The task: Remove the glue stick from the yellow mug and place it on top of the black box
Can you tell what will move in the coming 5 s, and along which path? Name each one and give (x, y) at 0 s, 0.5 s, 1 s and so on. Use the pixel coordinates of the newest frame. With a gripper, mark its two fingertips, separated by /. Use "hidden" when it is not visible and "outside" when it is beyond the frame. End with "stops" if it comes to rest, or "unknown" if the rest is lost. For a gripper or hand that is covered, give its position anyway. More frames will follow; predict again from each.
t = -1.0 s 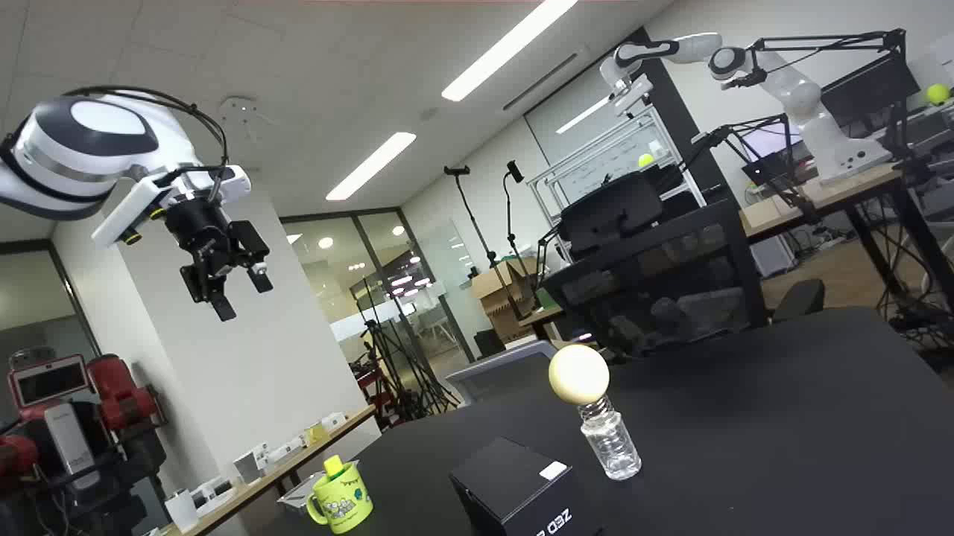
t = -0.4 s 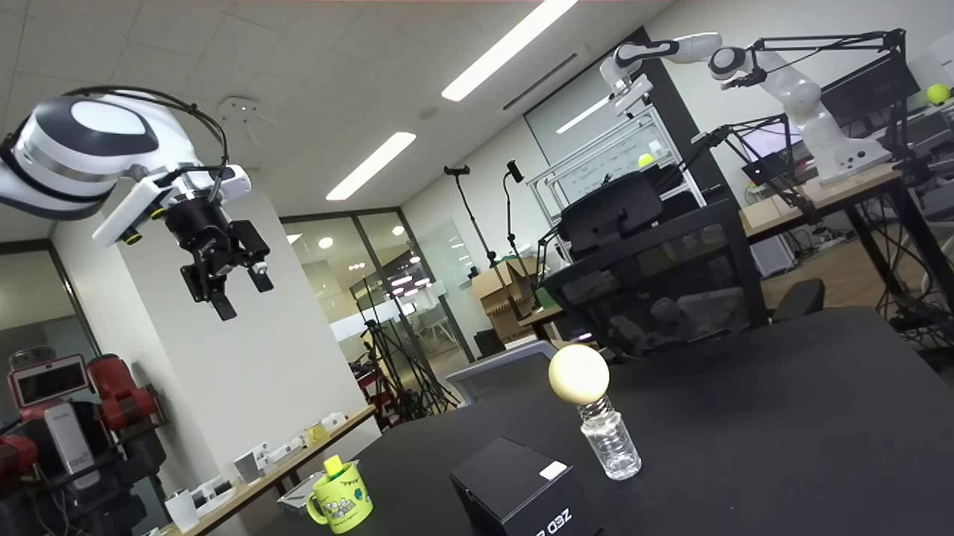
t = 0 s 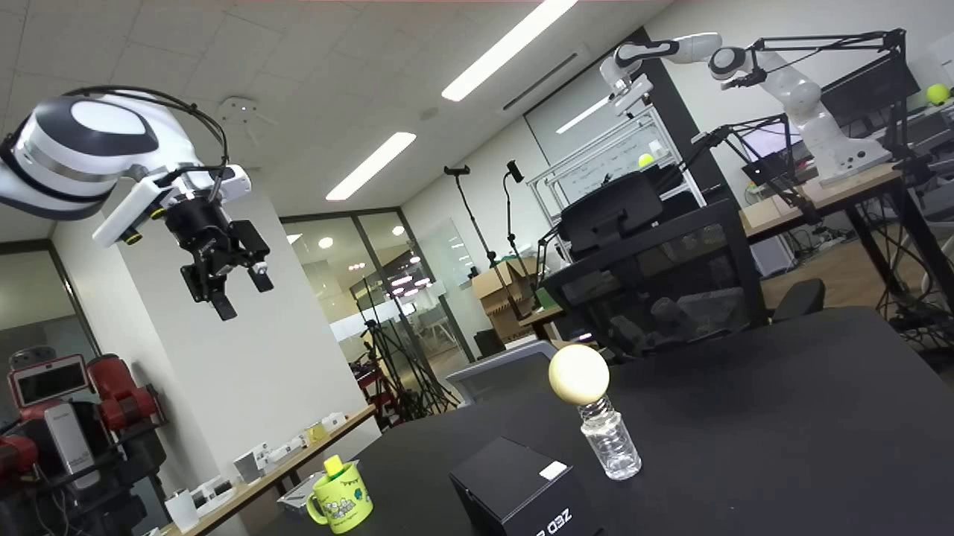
green and yellow glue stick: (343, 484) (343, 484) (343, 484) (343, 484) (343, 484) (343, 484) (343, 484) (343, 484) (343, 484) (350, 443) (353, 394)
yellow mug: (341, 500) (341, 500) (341, 500) (341, 500) (341, 500) (341, 500) (341, 500) (341, 500) (341, 500) (354, 490) (361, 484)
black robot gripper: (230, 319)/(265, 290) (230, 319)/(265, 290) (256, 325)/(293, 299) (293, 350)/(336, 327) (286, 402)/(331, 382) (287, 433)/(332, 414) (299, 453)/(344, 433) (312, 464)/(344, 449) (321, 469)/(340, 460) (331, 427)/(348, 418) (334, 379)/(350, 370)

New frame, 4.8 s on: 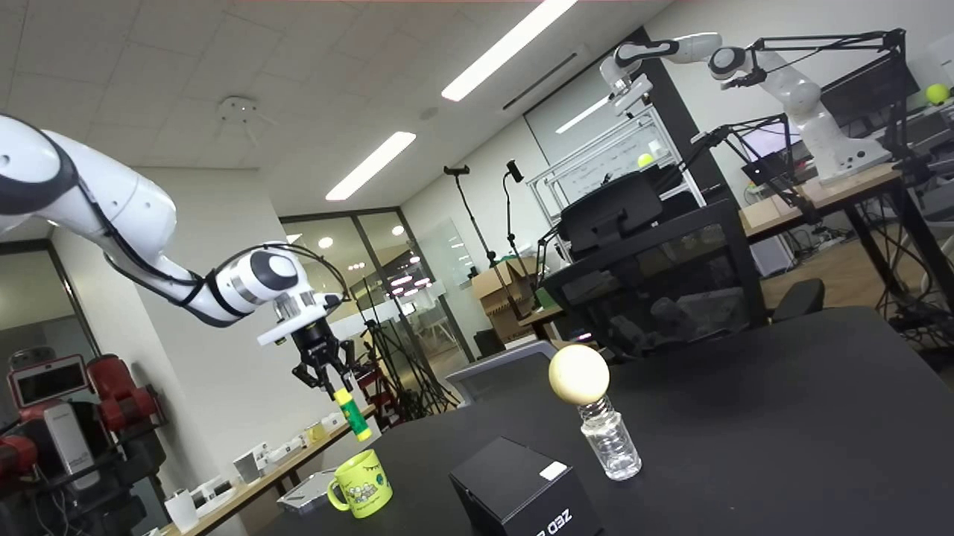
green and yellow glue stick: (352, 414) (354, 364) (370, 327) (389, 312) (402, 324) (415, 354) (428, 383) (443, 416) (454, 436) (461, 441) (468, 444)
black robot gripper: (334, 399)/(350, 390) (334, 349)/(350, 339) (349, 312)/(366, 302) (367, 294)/(385, 285) (379, 303)/(397, 295) (393, 331)/(409, 323) (407, 358)/(422, 351) (420, 385)/(435, 380) (430, 400)/(445, 396) (435, 403)/(451, 402) (438, 405)/(457, 404)

